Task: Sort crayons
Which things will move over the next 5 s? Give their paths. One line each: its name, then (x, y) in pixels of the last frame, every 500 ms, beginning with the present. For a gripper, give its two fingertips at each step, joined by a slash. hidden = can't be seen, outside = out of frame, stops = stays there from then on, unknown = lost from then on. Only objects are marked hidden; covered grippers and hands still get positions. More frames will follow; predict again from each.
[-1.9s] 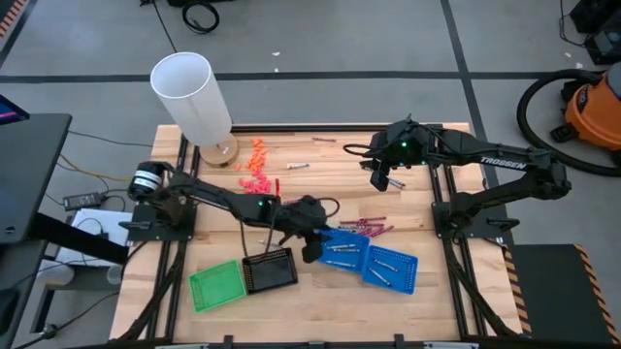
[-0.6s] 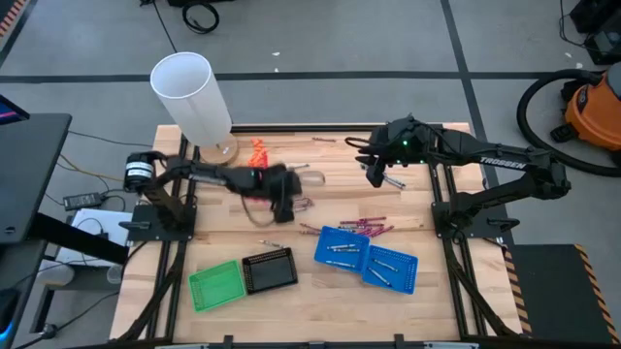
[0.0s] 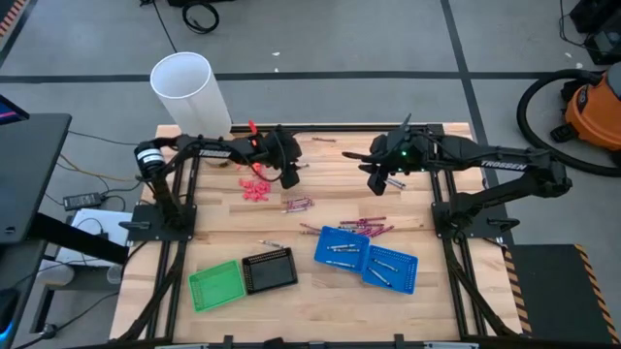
light blue crayon: (298, 166) (298, 166) (298, 166) (298, 166) (298, 168) hidden (339, 229) (343, 245) (345, 254) stops
robot's left gripper: (298, 162)/(300, 168) (298, 165)/(299, 172) (305, 154)/(306, 159) (297, 164)/(298, 169) (292, 170)/(292, 170) (317, 193)/(317, 193) (332, 238)/(332, 238) (341, 241)/(340, 246) (335, 220)/(336, 229) (332, 216)/(332, 224) (325, 206)/(326, 214)
robot's right gripper: (359, 166)/(362, 160) (354, 169)/(357, 163) (354, 171)/(357, 165) (353, 172)/(356, 167) (353, 173)/(356, 167) (364, 156)/(368, 150) (368, 149)/(372, 144) (368, 150)/(372, 146) (363, 148)/(367, 143) (363, 148)/(366, 142) (356, 159)/(359, 153)

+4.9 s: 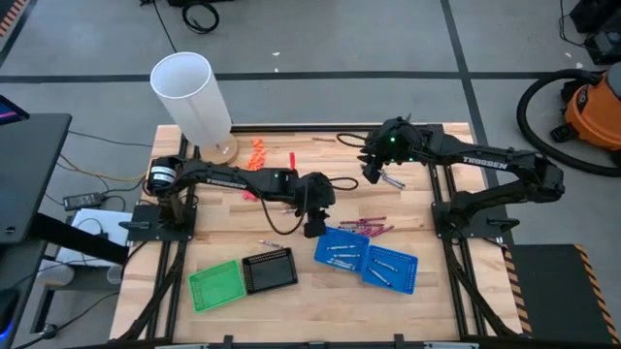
robot's left gripper: (328, 208)/(328, 216) (317, 204)/(318, 212) (311, 204)/(314, 211) stops
robot's right gripper: (358, 157)/(361, 152) (352, 159)/(355, 154) (355, 157)/(358, 153) (365, 163)/(367, 158) (367, 165)/(369, 160) (370, 170)/(371, 165) (367, 175)/(369, 170) (369, 174)/(370, 171) (366, 171)/(367, 168) (366, 166)/(366, 163) (368, 172)/(370, 166)

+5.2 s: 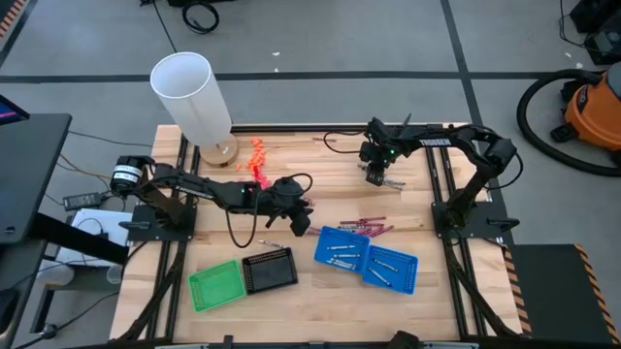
gray-blue crayon: (369, 171) (369, 172) (367, 172) (367, 172) (368, 170) (370, 169) (377, 187) (385, 205) (387, 231) (384, 261) (384, 274)
robot's left gripper: (309, 205)/(313, 210) (309, 205)/(313, 210) (309, 205)/(313, 210) (309, 205)/(313, 211) (309, 205)/(313, 211) (309, 205)/(313, 211) (307, 205)/(311, 211) (300, 209)/(303, 216) (300, 213)/(301, 221) stops
robot's right gripper: (367, 174)/(369, 169) (363, 172)/(364, 166) (353, 169)/(354, 162) (355, 176)/(356, 170) (358, 174)/(359, 172) (356, 168)/(356, 167) (364, 176)/(365, 175) (370, 205)/(370, 204) (373, 226)/(374, 225) (374, 257)/(375, 255) (376, 261)/(379, 255)

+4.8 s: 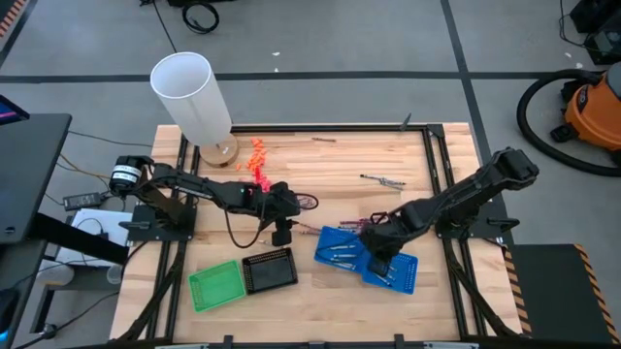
dark pink crayon: (303, 202) (303, 202) (303, 202) (303, 202) (303, 202) (303, 202) (303, 201) (307, 201) (316, 200) stops
robot's left gripper: (298, 215)/(299, 223) (298, 215)/(300, 223) (301, 215)/(304, 222) (304, 212)/(307, 218) (304, 212)/(308, 218) (304, 218)/(308, 224) (305, 218)/(308, 225) (306, 205)/(310, 217) (319, 195)/(323, 206) (322, 191)/(327, 202) (324, 193)/(326, 199)
robot's right gripper: (375, 263)/(377, 258) (379, 239)/(381, 233) (384, 229)/(384, 222) (377, 221)/(376, 215) (379, 219)/(379, 213) (379, 222)/(379, 215) (378, 219)/(378, 218) (365, 213)/(365, 212) (341, 205)/(341, 203) (335, 202)/(335, 201) (335, 202)/(334, 200)

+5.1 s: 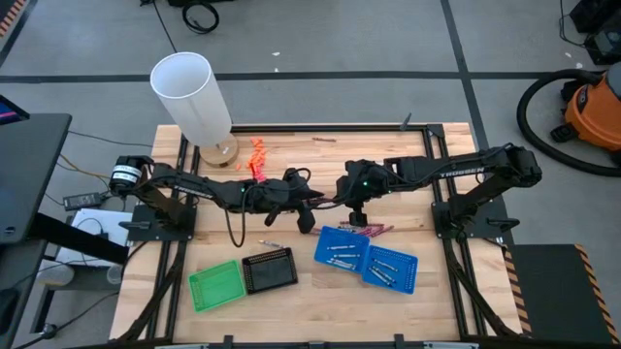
dark pink crayon: (320, 200) (320, 202) (305, 222) (282, 240) hidden hidden hidden (229, 290) stops
robot's left gripper: (324, 194)/(326, 199) (324, 199)/(324, 200) (301, 220)/(301, 221) (260, 263)/(260, 264) (224, 289)/(225, 290) (200, 287)/(202, 289) (203, 287)/(210, 294) (246, 236)/(252, 244) (267, 210)/(271, 219) (279, 192)/(282, 200) (291, 188)/(295, 194)
robot's right gripper: (335, 202)/(334, 200) (335, 203)/(334, 199) (343, 200)/(343, 191) (343, 187)/(344, 179) (334, 183)/(335, 174) (334, 182)/(335, 174) (334, 182)/(335, 174) (333, 184)/(334, 175) (329, 182)/(331, 174) (335, 185)/(337, 177) (335, 184)/(337, 176)

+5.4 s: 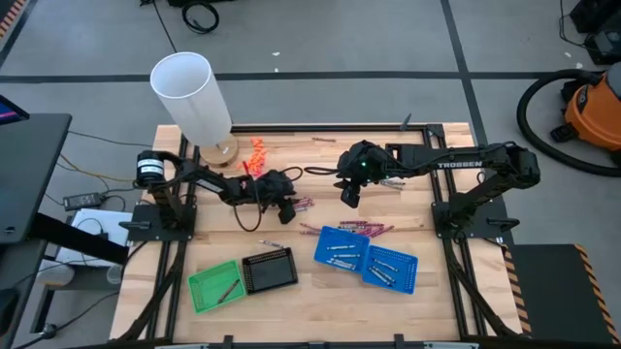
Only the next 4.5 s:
pink crayon: (295, 201) (294, 192) (293, 194) (294, 200) (294, 200) (295, 200) (291, 198) (286, 213) (277, 246) (273, 270)
robot's left gripper: (296, 194)/(299, 201) (293, 189)/(296, 195) (294, 195)/(294, 197) (297, 197)/(298, 199) (293, 199)/(294, 202) (291, 200)/(292, 204) (292, 198)/(292, 198) (295, 207)/(295, 207) (286, 246)/(286, 246) (270, 269)/(271, 270)

